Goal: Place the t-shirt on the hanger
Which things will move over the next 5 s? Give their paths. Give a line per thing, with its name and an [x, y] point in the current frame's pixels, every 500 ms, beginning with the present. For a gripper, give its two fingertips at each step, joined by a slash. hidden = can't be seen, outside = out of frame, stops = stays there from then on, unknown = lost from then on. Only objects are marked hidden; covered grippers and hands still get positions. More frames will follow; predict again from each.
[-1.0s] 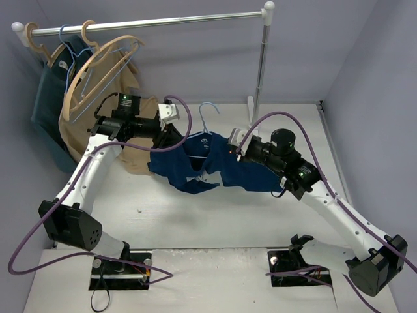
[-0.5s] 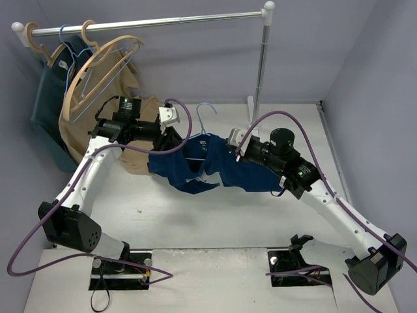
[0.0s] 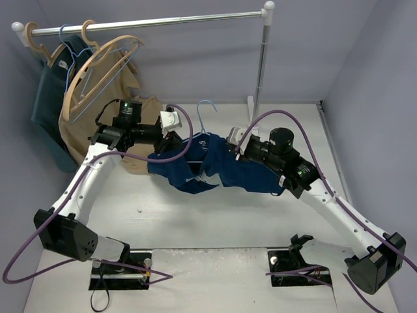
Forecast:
navy blue t-shirt: [212, 164] [202, 155] [184, 133] [160, 132] [168, 160] [175, 149] [171, 140] [180, 117] [165, 113] [162, 109] [158, 111]
light blue wire hanger: [201, 142] [194, 125] [175, 87] [163, 90] [179, 136] [182, 110] [165, 87] [165, 59] [146, 56] [143, 65] [144, 69]
left gripper: [184, 144]/[179, 151] [171, 129]/[165, 136] [154, 99]/[149, 106] [155, 99]/[149, 105] [175, 132]/[169, 139] [168, 118]/[163, 125] [161, 99]/[156, 106] [166, 70]/[160, 75] [144, 68]/[137, 71] [140, 73]/[133, 77] [124, 72]/[103, 73]
right gripper: [226, 144]/[229, 150] [246, 133]/[250, 142] [254, 127]/[257, 136] [255, 125]/[259, 134] [254, 126]/[258, 133] [254, 127]/[259, 134] [257, 129]/[261, 135] [259, 130]/[262, 136] [260, 134]/[264, 139] [259, 137]/[264, 142] [255, 142]/[274, 130]

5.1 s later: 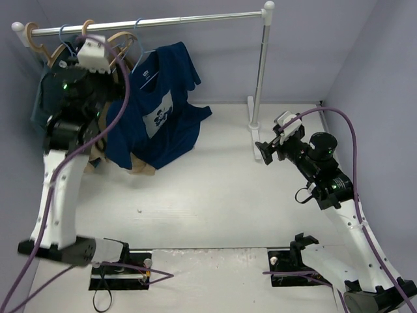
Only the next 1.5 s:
left gripper: [121, 72]/[98, 72] [118, 170]/[86, 171] [109, 187]/[72, 188] [103, 189]/[65, 191]
right gripper: [255, 142]/[275, 128] [269, 159]/[298, 147] [279, 170]/[308, 164] [290, 172]/[321, 169]

